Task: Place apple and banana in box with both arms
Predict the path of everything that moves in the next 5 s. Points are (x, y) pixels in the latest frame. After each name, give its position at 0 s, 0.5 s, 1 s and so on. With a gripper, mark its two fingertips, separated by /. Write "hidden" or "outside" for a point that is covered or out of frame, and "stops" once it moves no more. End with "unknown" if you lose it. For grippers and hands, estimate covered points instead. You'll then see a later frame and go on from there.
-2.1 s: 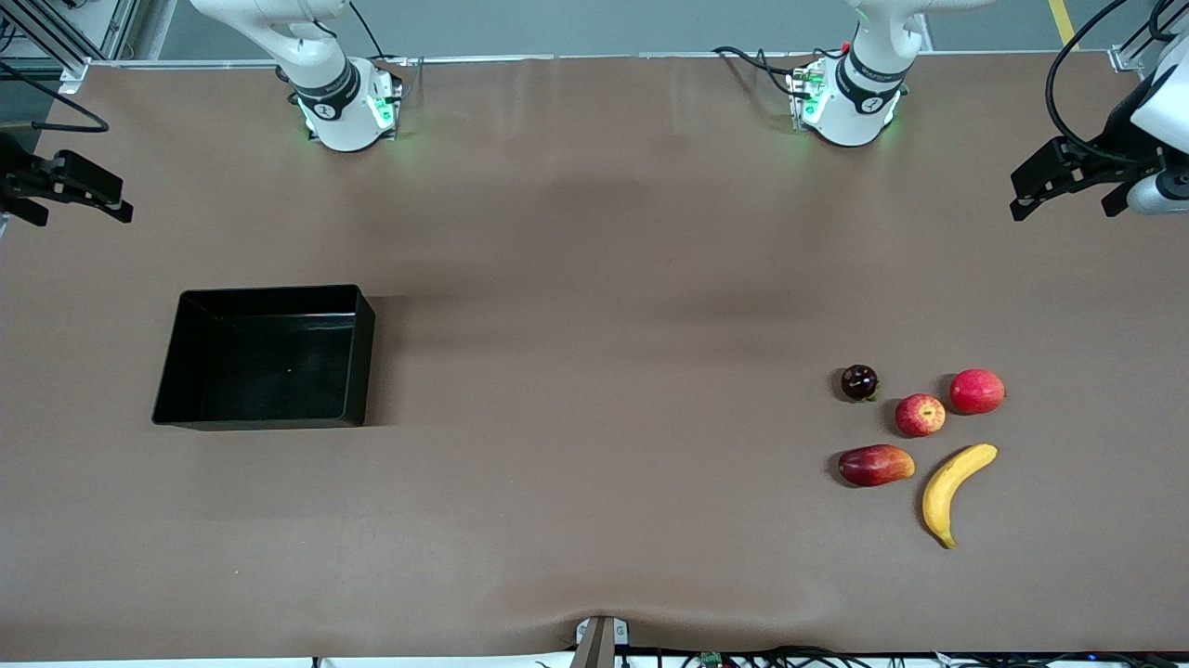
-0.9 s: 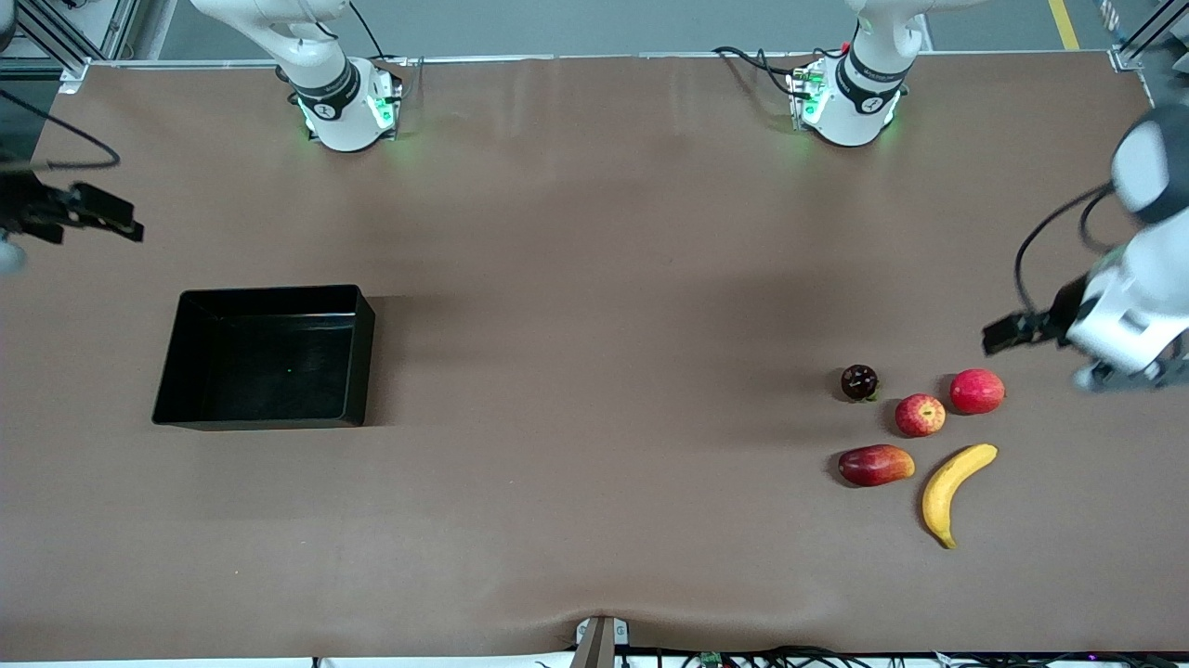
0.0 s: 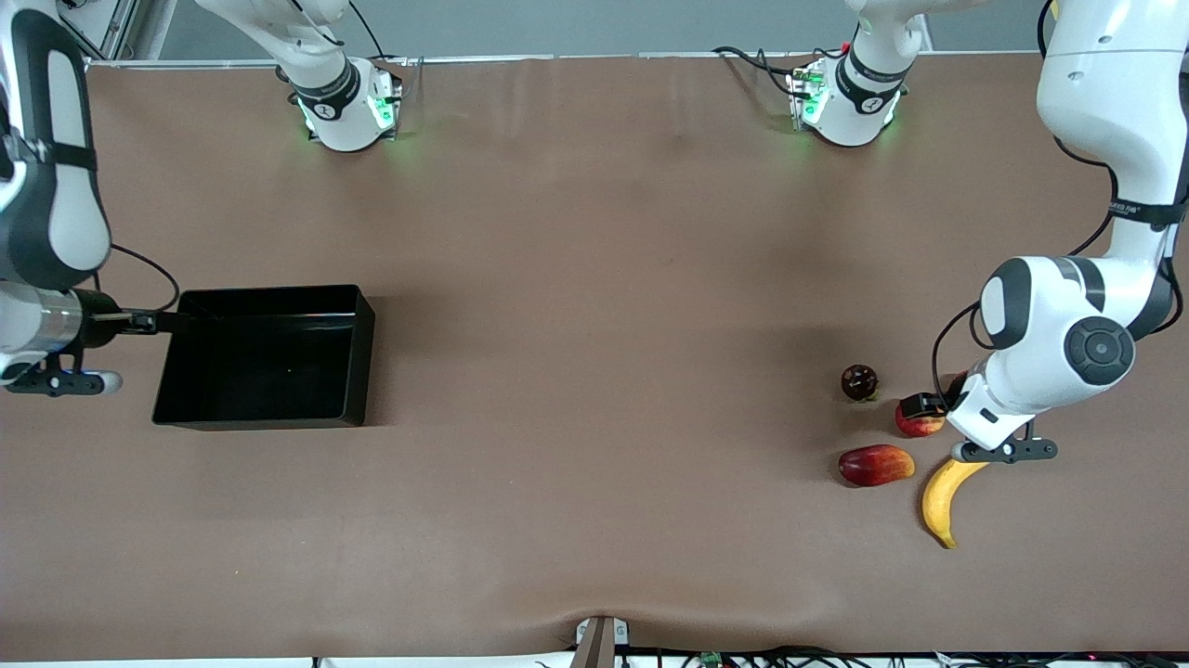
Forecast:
black box: (266, 356) (266, 356) (266, 356) (268, 358) (305, 339) (426, 330) (547, 321) (612, 334) stops
red-yellow apple: (920, 414) (920, 414) (920, 414) (931, 412) (934, 378) (894, 364) (854, 351) (827, 343) hidden hidden hidden
robot's left gripper: (909, 415)/(962, 412) (897, 417)/(948, 415) (895, 418)/(934, 419) (912, 411)/(952, 415) (910, 373)/(954, 376) (853, 356)/(897, 354) (830, 350)/(874, 346) (803, 344)/(845, 339) (747, 326)/(788, 318) (663, 318)/(700, 307) (649, 322)/(684, 313)
robot's right gripper: (135, 323)/(190, 325) (137, 353)/(187, 352) (169, 356)/(195, 355) (180, 352)/(182, 352) (215, 335)/(217, 335) (360, 325)/(363, 324) (460, 322)/(463, 321) (526, 325)/(529, 325) (480, 324)/(516, 328) (335, 312)/(393, 328) (138, 285)/(211, 281)

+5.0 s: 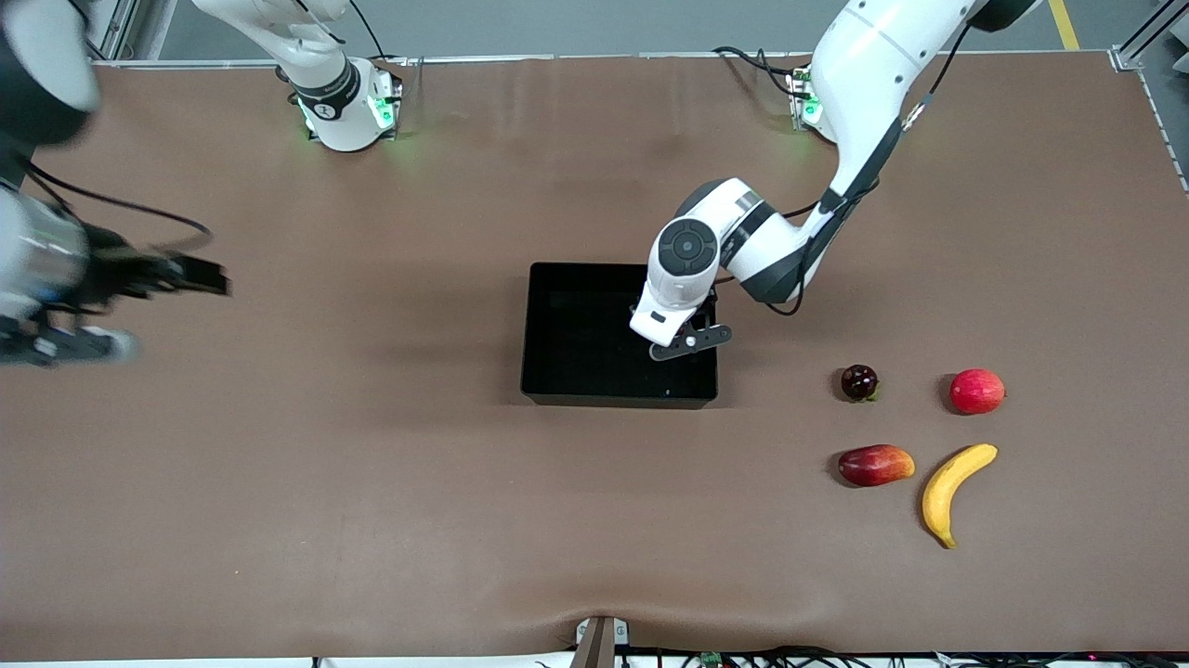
yellow banana: (951, 490) (951, 490) (951, 490) (951, 490) (951, 490) (951, 490) (951, 490) (953, 492) (964, 506) (942, 493) (802, 436)
robot's left gripper: (650, 322)/(684, 312) (643, 327)/(686, 316) (693, 340)/(747, 321) (847, 377)/(909, 372) (947, 403)/(1007, 416) (958, 427)/(1011, 453) (949, 444)/(1000, 478) (924, 459)/(962, 486) (957, 481)/(975, 496) (936, 455)/(956, 471) (780, 402)/(801, 412)
robot's right gripper: (145, 288)/(219, 284) (85, 242)/(163, 238) (100, 228)/(177, 223) (51, 227)/(135, 220) stops

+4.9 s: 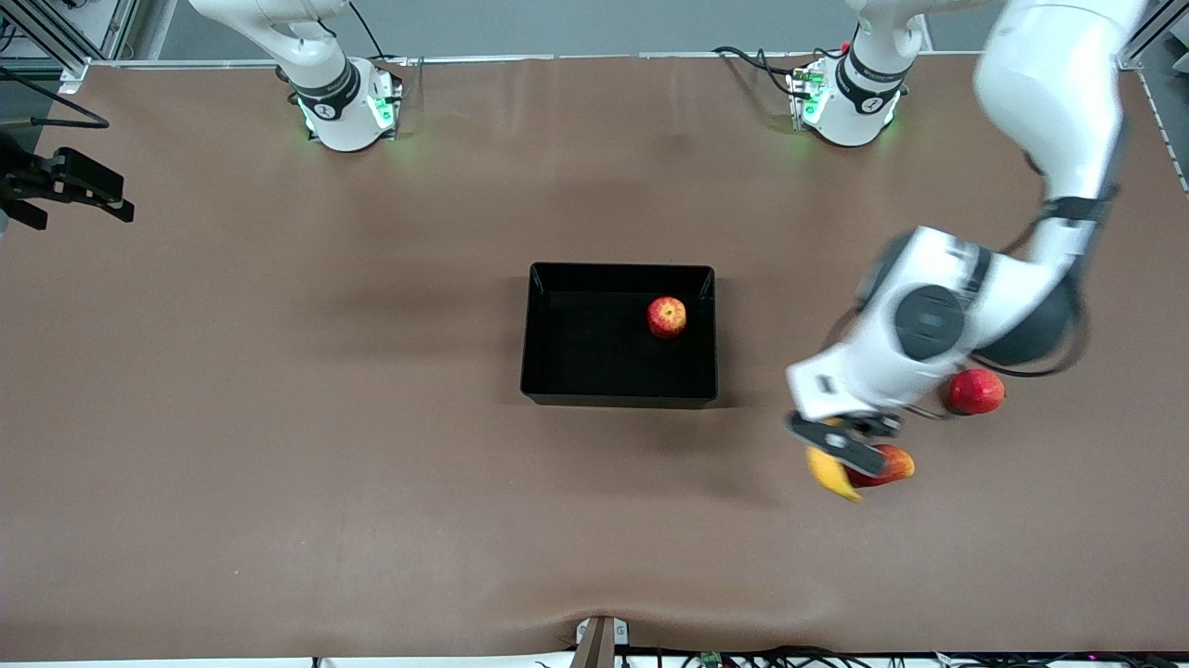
yellow banana: (830, 451) (678, 373) (598, 327) (594, 333) (589, 338) stops
robot's left gripper: (814, 413)/(836, 425) (659, 345)/(680, 351) (581, 306)/(601, 310) (569, 325)/(588, 329) (567, 327)/(591, 332) (578, 350)/(632, 357) (727, 362)/(796, 350) (854, 316)/(934, 306) (944, 267)/(1028, 259) (999, 207)/(1080, 210) (999, 176)/(1082, 180)

